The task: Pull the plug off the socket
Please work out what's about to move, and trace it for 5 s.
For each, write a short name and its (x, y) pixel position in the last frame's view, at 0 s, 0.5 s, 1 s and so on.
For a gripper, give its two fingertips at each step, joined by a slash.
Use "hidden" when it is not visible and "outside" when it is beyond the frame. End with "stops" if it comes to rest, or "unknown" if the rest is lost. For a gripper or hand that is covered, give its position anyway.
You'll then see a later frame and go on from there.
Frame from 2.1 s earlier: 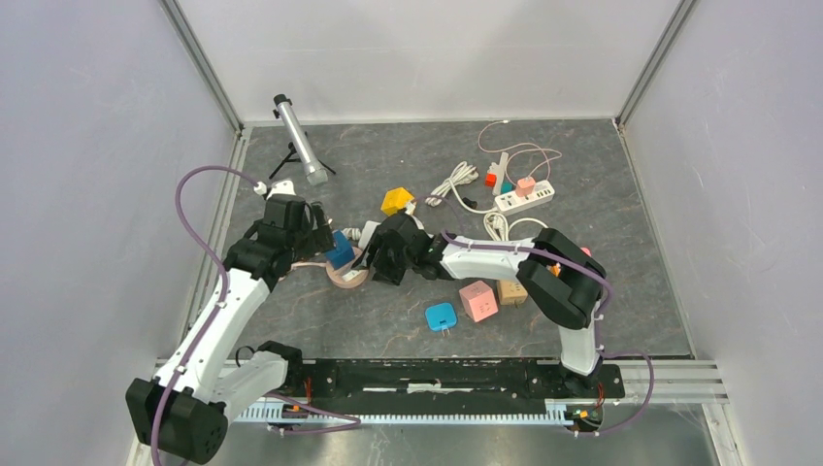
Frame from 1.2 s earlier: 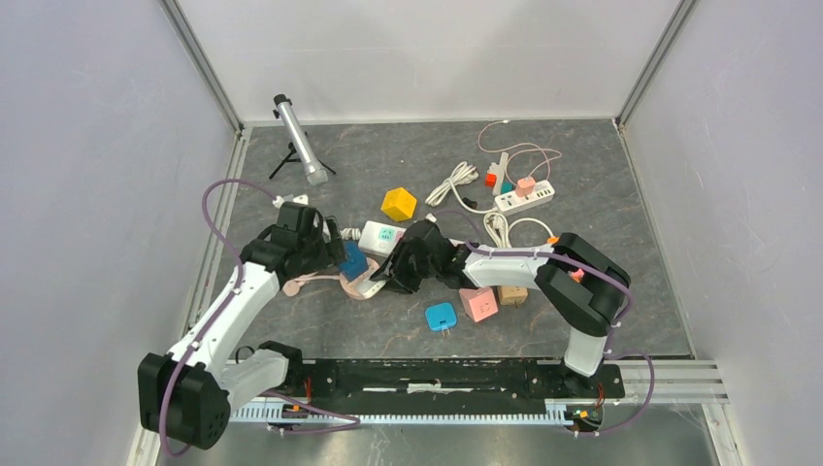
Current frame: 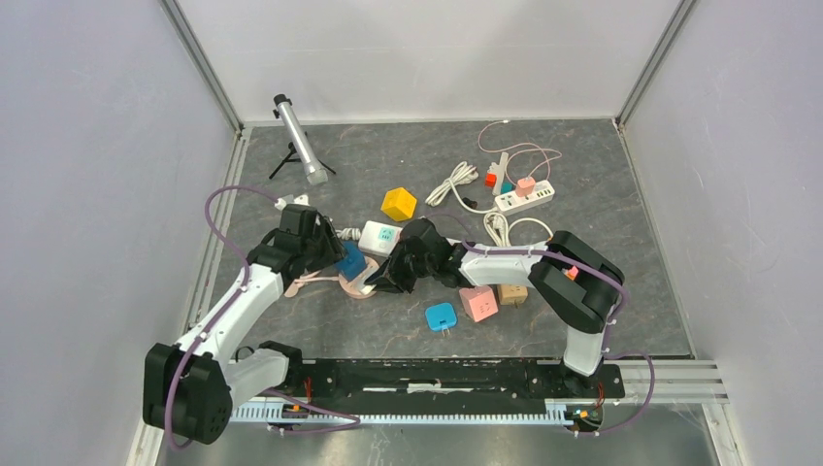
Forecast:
robot's right gripper: (367, 284)/(370, 287) (364, 281)/(367, 284) (363, 280)/(366, 283) (357, 258)/(376, 275) (384, 238)/(396, 220) (376, 282)/(372, 260) (376, 289)/(369, 275) (370, 281)/(368, 277) (365, 281)/(364, 277) stops

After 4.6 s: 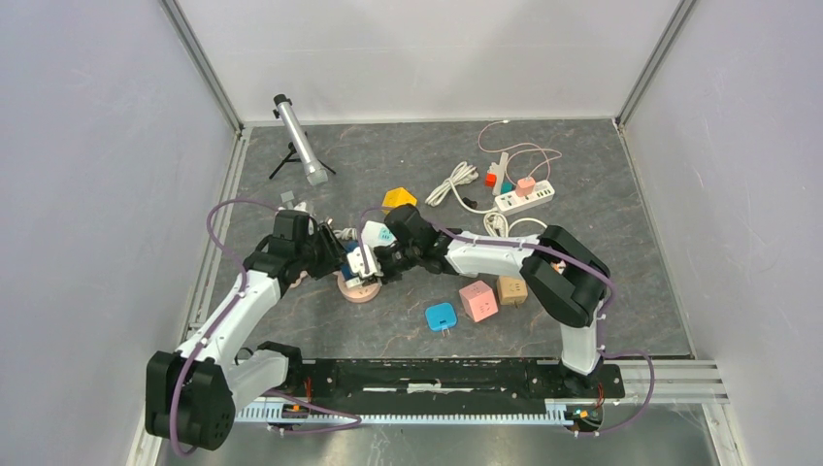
white square plug: (359, 281) (356, 281) (357, 281) (356, 278) (352, 284) (373, 285) (394, 285) (399, 297) (405, 310) stops
robot's left gripper: (340, 265)/(352, 258) (339, 266)/(352, 259) (340, 265)/(352, 259) (341, 265)/(353, 258) (342, 265)/(353, 259) (341, 265)/(356, 258) (326, 235)/(356, 223) (314, 242)/(347, 230) (321, 257)/(354, 245) (329, 262)/(360, 250) (343, 267)/(374, 255)
robot's right gripper: (362, 282)/(360, 278) (359, 284)/(357, 279) (358, 286)/(356, 281) (357, 287)/(356, 283) (345, 280)/(343, 276) (377, 286)/(375, 282) (394, 270)/(396, 266) (398, 305)/(399, 299) (411, 300)/(421, 283) (384, 267)/(394, 260) (384, 277)/(391, 274)

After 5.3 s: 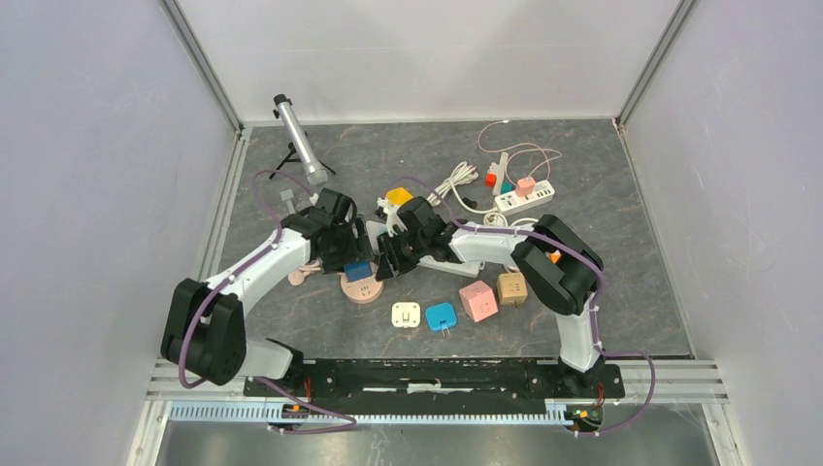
robot's left gripper: (345, 268)/(373, 259) (346, 268)/(371, 261) (342, 272)/(368, 266) (338, 268)/(367, 260) (313, 262)/(345, 247) (324, 293)/(337, 282) (342, 293)/(352, 283) (345, 289)/(351, 282) stops
robot's right gripper: (378, 277)/(384, 274) (379, 274)/(381, 273) (376, 281)/(377, 279) (385, 275)/(389, 271) (360, 243)/(379, 228) (344, 263)/(369, 244) (345, 258)/(365, 243) (346, 259)/(370, 240) (346, 263)/(368, 246) (352, 271)/(372, 255) (351, 272)/(370, 256)

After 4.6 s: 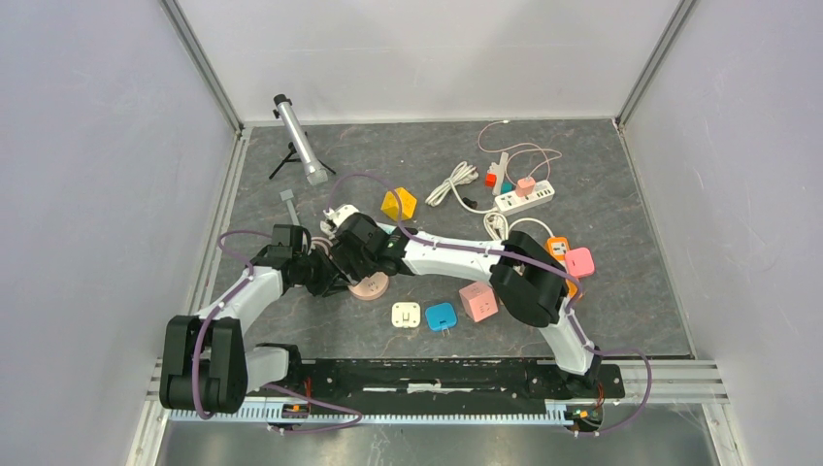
dark blue cube adapter: hidden hidden hidden hidden hidden hidden (357, 257) (360, 257) (363, 258) (362, 260) (374, 231)
robot's right gripper: (352, 271)/(372, 255) (351, 272)/(370, 255) (354, 274)/(371, 256) (355, 273)/(370, 255) (355, 273)/(370, 255) (355, 272)/(370, 255) (354, 271)/(369, 254) (353, 270)/(368, 254) (357, 271)/(373, 256) (358, 273)/(374, 255) (355, 229)/(373, 214)

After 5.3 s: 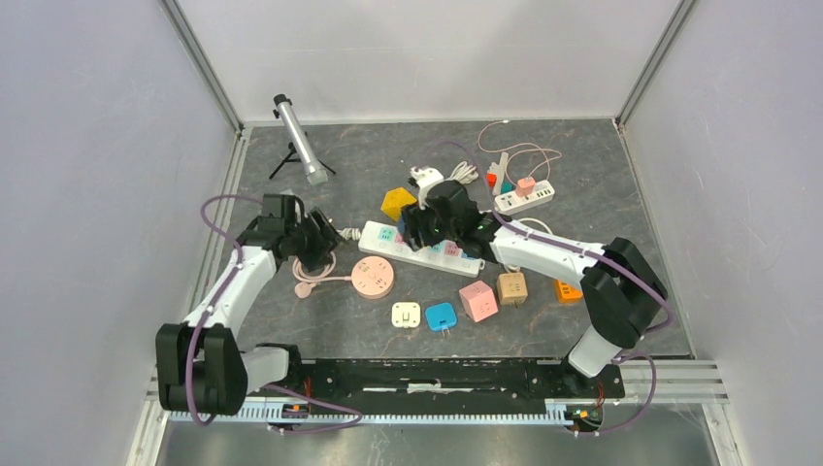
dark blue cube adapter: (413, 227) (448, 210) stops
small white power strip: (525, 197) (525, 197) (525, 197) (525, 197) (525, 198) (525, 199) (521, 203) (518, 206) (511, 208) stops
robot's left gripper: (332, 259)/(349, 245) (315, 254)/(343, 235) (299, 242)/(330, 225) (296, 203)/(328, 191) (357, 186)/(383, 183) (442, 171)/(467, 168) (477, 181)/(498, 179) (481, 191)/(498, 189) (479, 204)/(495, 203) stops
robot's right gripper: (405, 236)/(425, 225) (442, 223)/(464, 216) (434, 222)/(459, 213) (454, 187)/(486, 176) (521, 178)/(555, 176) (510, 184)/(535, 179) (517, 191)/(537, 188) (514, 193)/(530, 191) (501, 198)/(517, 198) stops

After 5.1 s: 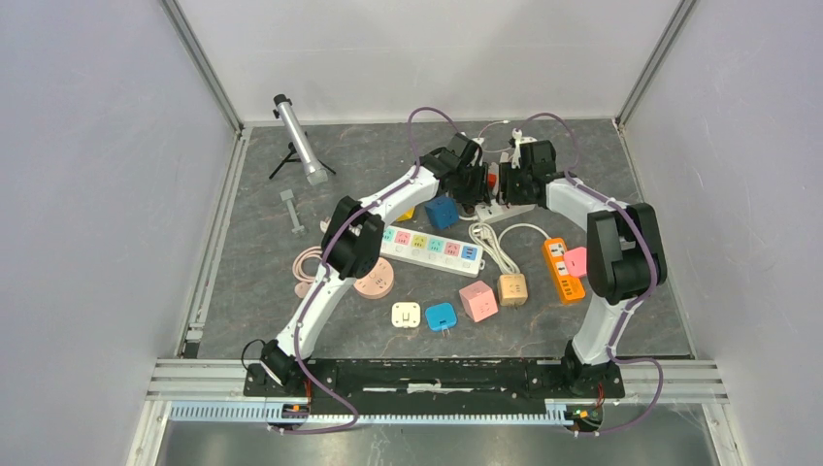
small pink charger with cable: hidden hidden hidden hidden (567, 219) (568, 226) (585, 234) hidden hidden hidden hidden
orange power strip: (564, 270) (564, 270) (564, 270) (564, 270) (564, 270) (564, 270) (563, 270) (554, 270) (547, 260) stops
bright pink square plug: (579, 261) (579, 261) (579, 261) (579, 261) (579, 261) (579, 261) (577, 262) (570, 262) (559, 251) stops
robot's left gripper: (481, 205)/(490, 205) (481, 205)/(490, 206) (482, 206)/(494, 207) (481, 193)/(503, 192) (471, 181)/(496, 183) (447, 197)/(476, 203) (440, 200)/(469, 207) (442, 200)/(471, 207) (447, 203)/(475, 208) (453, 205)/(480, 210) (469, 208)/(494, 208)
robot's right gripper: (497, 199)/(512, 198) (497, 195)/(512, 193) (504, 188)/(519, 187) (559, 193)/(576, 196) (559, 219)/(576, 223) (549, 222)/(579, 228) (565, 228)/(600, 235) (554, 256)/(580, 263) (563, 244)/(568, 246) (544, 259)/(573, 267) (549, 252)/(555, 253)

